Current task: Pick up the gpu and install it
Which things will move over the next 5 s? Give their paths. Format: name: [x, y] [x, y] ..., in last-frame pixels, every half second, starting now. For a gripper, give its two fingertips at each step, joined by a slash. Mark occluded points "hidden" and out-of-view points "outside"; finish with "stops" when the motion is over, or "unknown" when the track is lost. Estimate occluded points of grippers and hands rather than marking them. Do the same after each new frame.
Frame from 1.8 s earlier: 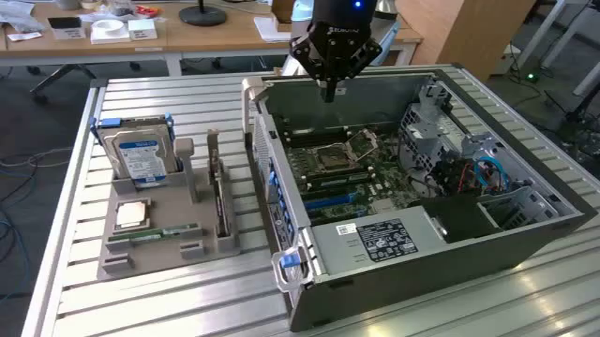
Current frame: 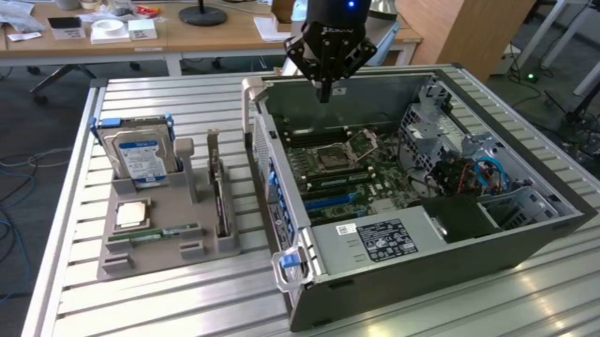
gripper: [320, 101]/[320, 101] [316, 101]/[316, 101] [311, 101]/[311, 101] [306, 102]/[306, 102] [301, 102]/[301, 102] [296, 103]/[296, 103] [291, 103]/[291, 103] [286, 104]/[286, 104] [281, 104]/[281, 104] [277, 104]/[277, 104] [271, 105]/[271, 105]

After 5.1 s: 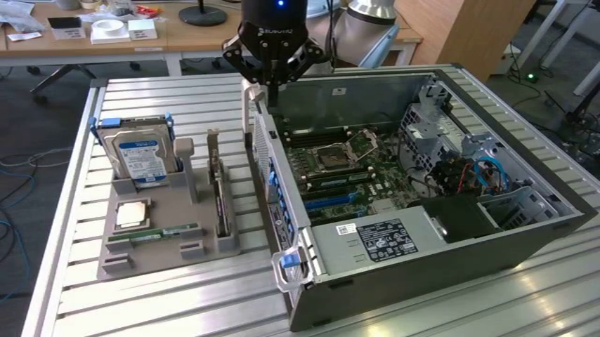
gripper: [270, 105]/[270, 105] [266, 106]/[265, 106] [261, 106]/[260, 106] [256, 106]/[256, 106] [252, 107]/[252, 107] [248, 107]/[247, 107] [241, 108]/[241, 108] [234, 108]/[234, 108] [228, 109]/[227, 109] [221, 110]/[221, 110] [216, 110]/[215, 110]

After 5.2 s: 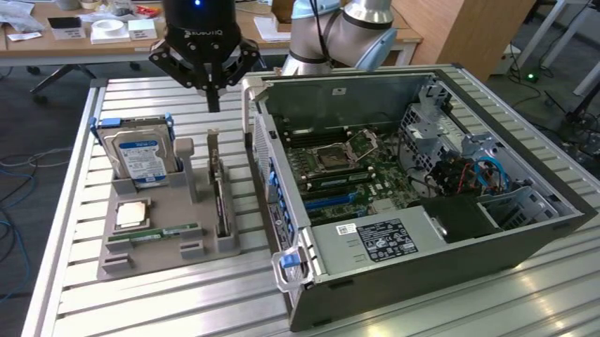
gripper: [214, 110]/[214, 110] [212, 110]/[211, 110] [211, 111]/[211, 111] [210, 111]/[209, 111] [208, 111]/[208, 111] [209, 112]/[208, 113] [209, 117]/[209, 117] [210, 120]/[209, 120] [208, 121]/[208, 121] stops

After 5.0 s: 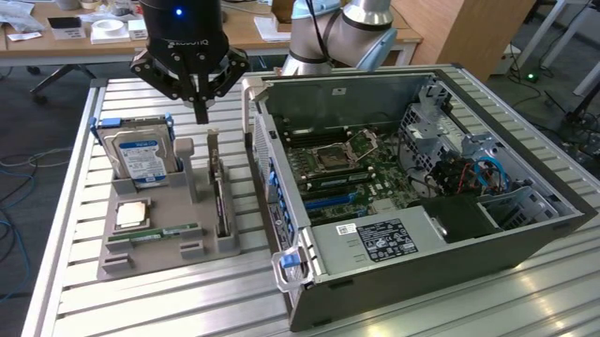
gripper: [204, 122]/[203, 122] [203, 122]/[203, 122] [203, 122]/[203, 122] [203, 122]/[203, 122] [206, 122]/[201, 122] [213, 121]/[194, 122] [217, 120]/[188, 122] [218, 122]/[189, 124] [218, 127]/[190, 129] [219, 132]/[191, 133] [219, 134]/[191, 136]

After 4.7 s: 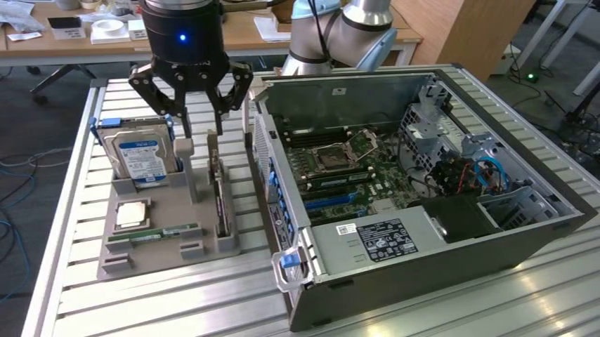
gripper: [219, 133]/[191, 135] [219, 134]/[191, 136] [219, 134]/[191, 136] [219, 135]/[191, 137] [219, 139]/[192, 141] [220, 141]/[193, 143] [220, 142]/[193, 144] [220, 142]/[193, 144] [220, 144]/[193, 146] stops

